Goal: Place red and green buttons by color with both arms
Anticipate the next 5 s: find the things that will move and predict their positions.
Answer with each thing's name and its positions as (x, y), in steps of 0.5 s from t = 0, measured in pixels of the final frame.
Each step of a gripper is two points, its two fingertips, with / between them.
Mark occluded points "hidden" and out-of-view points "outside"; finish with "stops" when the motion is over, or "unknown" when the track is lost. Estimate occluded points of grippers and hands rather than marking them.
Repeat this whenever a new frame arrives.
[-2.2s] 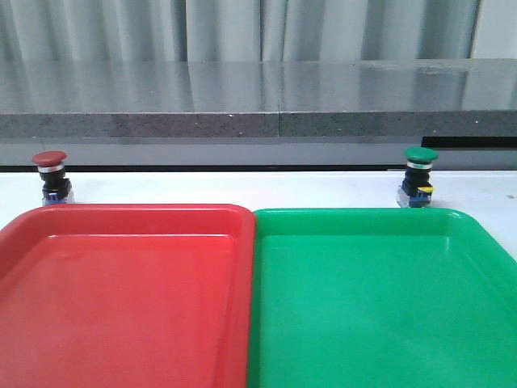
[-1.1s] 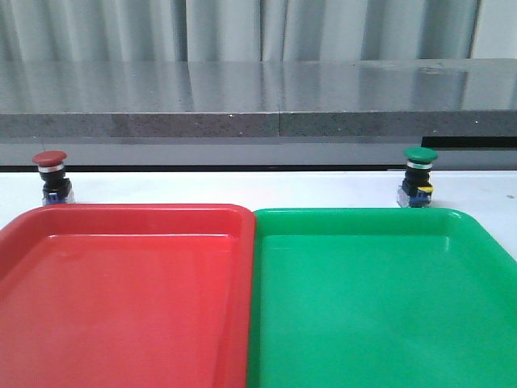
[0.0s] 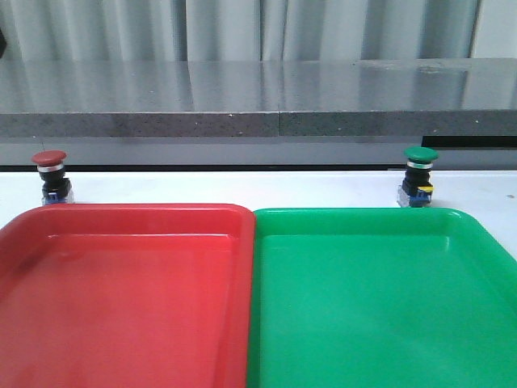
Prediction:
red push button: (53, 178) (53, 178) (53, 178) (53, 178) (55, 160) (57, 142) (77, 125) (100, 151) (111, 242) (122, 243) (122, 244)
robot's left gripper: outside (9, 119)/(56, 113) (28, 153)/(72, 148) (35, 177)/(78, 172) (47, 171)/(73, 168) (55, 159)/(78, 155) (58, 83)/(83, 78) (95, 137)/(122, 133) (100, 229)/(130, 226) (106, 223)/(141, 219) (97, 224)/(146, 219)

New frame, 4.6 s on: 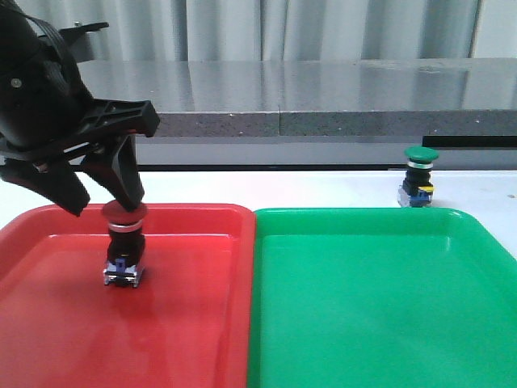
robot's left gripper: (103, 223)/(145, 218) (95, 210)/(144, 204) (66, 50)/(76, 48) outside outside stops

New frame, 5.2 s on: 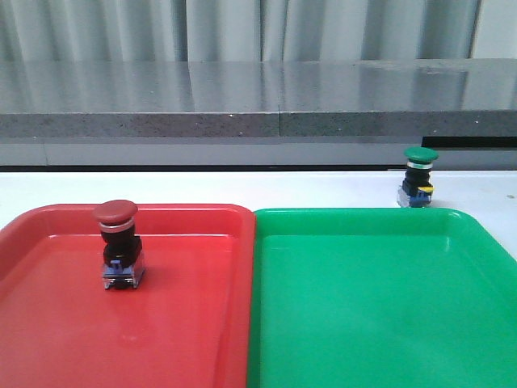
green push button: (418, 178) (418, 178) (418, 178) (418, 178) (418, 177) (420, 172) (420, 165) (418, 152) (415, 139) (409, 183) (407, 233)
robot's right gripper: outside outside outside (431, 92)/(490, 105) (398, 150)/(450, 161) (396, 176)/(440, 185) (402, 149)/(430, 155) (404, 76)/(434, 83) (394, 92)/(432, 102) (386, 190)/(427, 199) (387, 228)/(426, 239)

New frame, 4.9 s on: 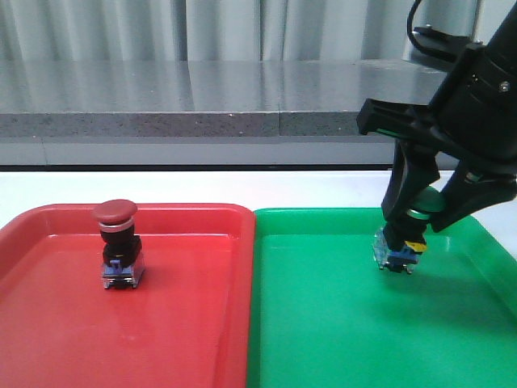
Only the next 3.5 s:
green push button: (408, 230) (403, 243) (400, 250) stops
robot's right gripper: (385, 224)/(424, 235) (384, 251)/(428, 261) (370, 201)/(442, 220) (512, 103)/(515, 104) outside outside stops

